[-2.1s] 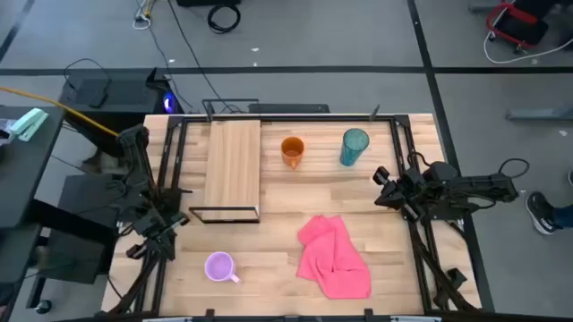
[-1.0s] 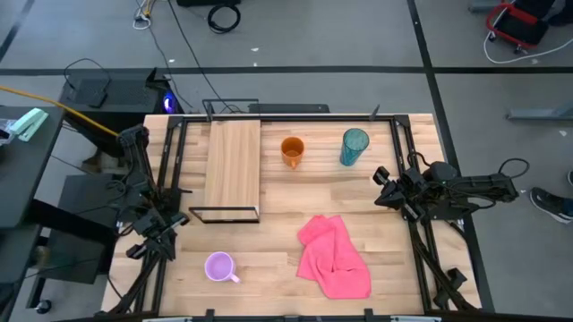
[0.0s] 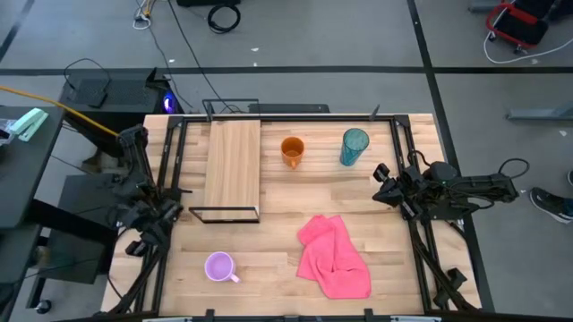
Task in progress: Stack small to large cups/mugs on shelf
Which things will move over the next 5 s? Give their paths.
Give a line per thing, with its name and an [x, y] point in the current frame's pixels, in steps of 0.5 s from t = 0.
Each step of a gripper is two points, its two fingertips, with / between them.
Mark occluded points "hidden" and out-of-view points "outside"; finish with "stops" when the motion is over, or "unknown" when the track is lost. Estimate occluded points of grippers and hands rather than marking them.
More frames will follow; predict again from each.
robot's left gripper: [168, 249]/[167, 250] [162, 193]/[161, 195] [145, 171]/[144, 172] [101, 137]/[101, 141] [117, 87]/[118, 91] [126, 85]/[126, 86] [142, 106]/[142, 108] [123, 125]/[123, 126] [110, 109]/[110, 110] [125, 82]/[125, 83] [137, 81]/[137, 82]
robot's right gripper: [373, 197]/[372, 196] [378, 168]/[377, 167] [409, 141]/[408, 140] [421, 111]/[420, 110] [386, 89]/[386, 89] [350, 98]/[351, 98] [352, 123]/[352, 122] [355, 139]/[354, 138] [369, 115]/[368, 113] [363, 119]/[362, 118] [362, 132]/[362, 130]

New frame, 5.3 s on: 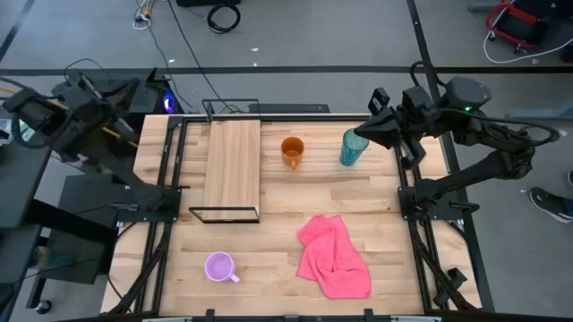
robot's left gripper: [140, 80]/[140, 80] [103, 63]/[104, 63] [36, 73]/[38, 72] [94, 63]/[95, 63] [102, 65]/[102, 65] [102, 62]/[103, 65] [77, 91]/[74, 95] [32, 120]/[29, 124] [89, 85]/[89, 90] [114, 79]/[114, 84] [116, 73]/[115, 77]
robot's right gripper: [356, 130]/[355, 129] [361, 85]/[361, 84] [386, 70]/[386, 69] [381, 78]/[381, 77] [373, 91]/[373, 90] [368, 93]/[368, 92] [365, 97]/[365, 96] [364, 99]/[364, 99] [364, 100]/[364, 99] [365, 97]/[365, 97] [372, 100]/[372, 100]

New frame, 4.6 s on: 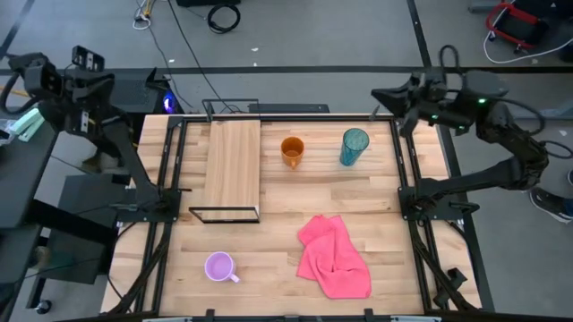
teal plastic cup: [354, 147] [354, 147] [354, 147] [353, 147] [353, 147] [352, 147] [337, 133] [318, 115] [297, 104] [276, 127] [276, 161]
robot's left gripper: [114, 77]/[113, 82] [118, 72]/[117, 77] [120, 73]/[119, 76] [120, 73]/[119, 76] [123, 73]/[122, 76] [127, 78]/[126, 81] [136, 78]/[136, 82] [147, 85]/[148, 87] stops
robot's right gripper: [372, 93]/[372, 92] [370, 104]/[371, 104] [372, 123]/[372, 122] [365, 134]/[369, 133] [360, 137]/[365, 135] [359, 139]/[362, 138] [358, 137]/[358, 137] [342, 105]/[342, 105] [308, 93]/[308, 93] [284, 118]/[285, 118] [279, 150]/[279, 150]

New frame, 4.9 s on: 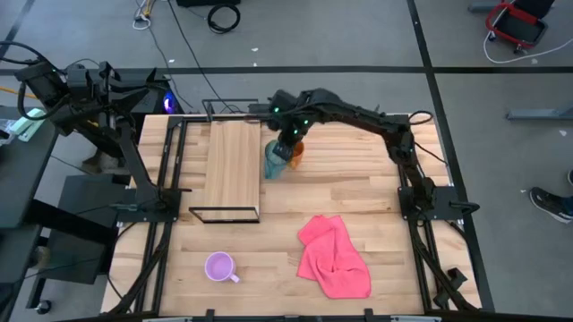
teal plastic cup: [276, 158] [276, 170] stops
robot's left gripper: [149, 88]/[149, 91] [149, 88]/[149, 91] [149, 88]/[150, 91] [149, 89]/[150, 92] [149, 89]/[150, 92] [147, 92]/[146, 95] [93, 124]/[88, 127] [65, 140]/[61, 144] [99, 131]/[95, 135] [121, 107]/[120, 110] [115, 81]/[116, 84]
robot's right gripper: [280, 146]/[281, 145] [279, 157]/[279, 157] [278, 162]/[278, 162] [277, 162]/[278, 161] [275, 162]/[277, 159] [277, 161]/[280, 155] [290, 146]/[291, 140] [308, 147]/[309, 139] [307, 150]/[308, 142] stops

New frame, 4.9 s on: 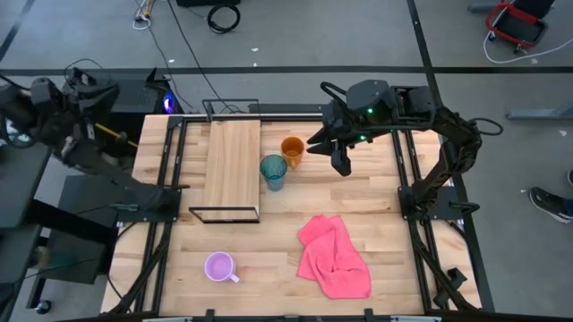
robot's left gripper: [120, 87]/[121, 90] [58, 65]/[60, 67] [16, 104]/[19, 106] [0, 94]/[4, 97] [77, 65]/[82, 67] [97, 58]/[100, 61] [136, 54]/[139, 57] [160, 66]/[164, 68] [208, 101]/[211, 103] [234, 126]/[236, 129] [251, 143]/[252, 145]
robot's right gripper: [308, 153]/[308, 145] [310, 156]/[310, 148] [310, 156]/[310, 148] [310, 168]/[310, 160] [312, 179]/[311, 171] [311, 179]/[310, 170] [311, 179]/[310, 170] [313, 184]/[312, 176] [313, 182]/[313, 174] [319, 176]/[321, 169] [325, 182]/[329, 175]

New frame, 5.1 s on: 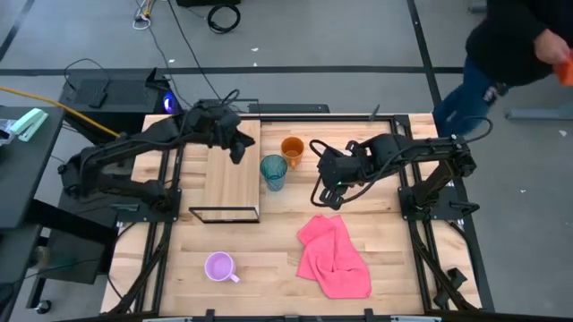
teal plastic cup: [273, 173] [273, 173] [273, 173] [275, 173] [274, 173] [274, 168] [249, 134] [237, 123] [231, 118] [235, 121] [230, 123]
robot's left gripper: [254, 141]/[255, 143] [257, 151]/[259, 154] [260, 158]/[263, 161] [265, 160]/[267, 164] [265, 159]/[268, 162] [267, 156]/[267, 157] [240, 117]/[240, 118] [226, 106]/[226, 106] [222, 103]/[222, 103] [223, 110]/[223, 110] [220, 111]/[220, 111]
robot's right gripper: [326, 182]/[330, 176] [332, 184]/[336, 178] [349, 185]/[354, 179] [353, 186]/[358, 181] [350, 187]/[355, 183] stops

